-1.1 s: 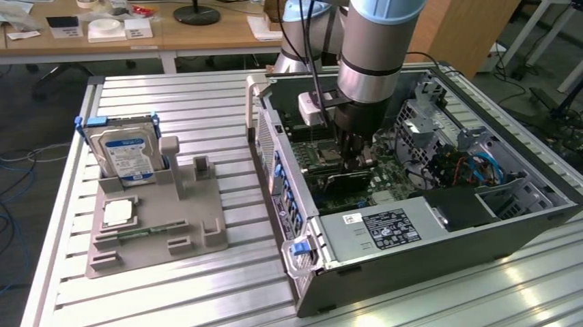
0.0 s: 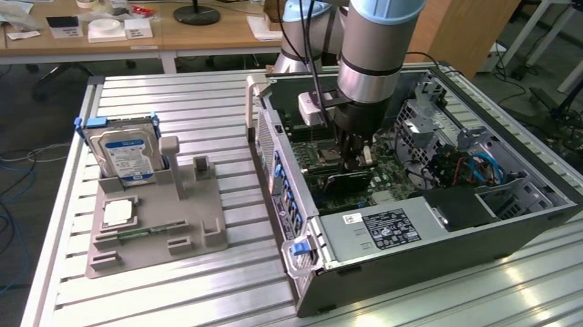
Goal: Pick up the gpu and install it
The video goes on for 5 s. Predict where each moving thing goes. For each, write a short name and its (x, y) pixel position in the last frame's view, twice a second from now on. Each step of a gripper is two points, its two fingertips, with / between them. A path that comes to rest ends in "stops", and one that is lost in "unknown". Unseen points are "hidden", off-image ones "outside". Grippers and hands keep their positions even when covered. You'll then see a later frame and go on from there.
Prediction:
gripper: (345, 171)/(345, 172) (345, 171)/(345, 172) (342, 172)/(342, 172) (334, 173)/(334, 173) (330, 173)/(330, 174) (327, 174)/(327, 174) (324, 174)/(324, 174) (323, 175)/(323, 176) (322, 177)/(322, 178) (322, 177)/(322, 178) (323, 173)/(323, 173)

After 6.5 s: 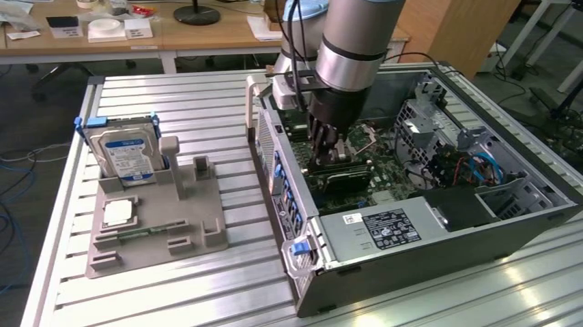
gripper: (316, 169)/(316, 169) (316, 174)/(316, 175) (310, 177)/(310, 178) (307, 183)/(307, 183) (307, 184)/(308, 185) (306, 184)/(306, 185) (305, 183)/(305, 184) (304, 182)/(304, 183) (309, 182)/(309, 183) (321, 180)/(321, 181) (325, 178)/(326, 178)

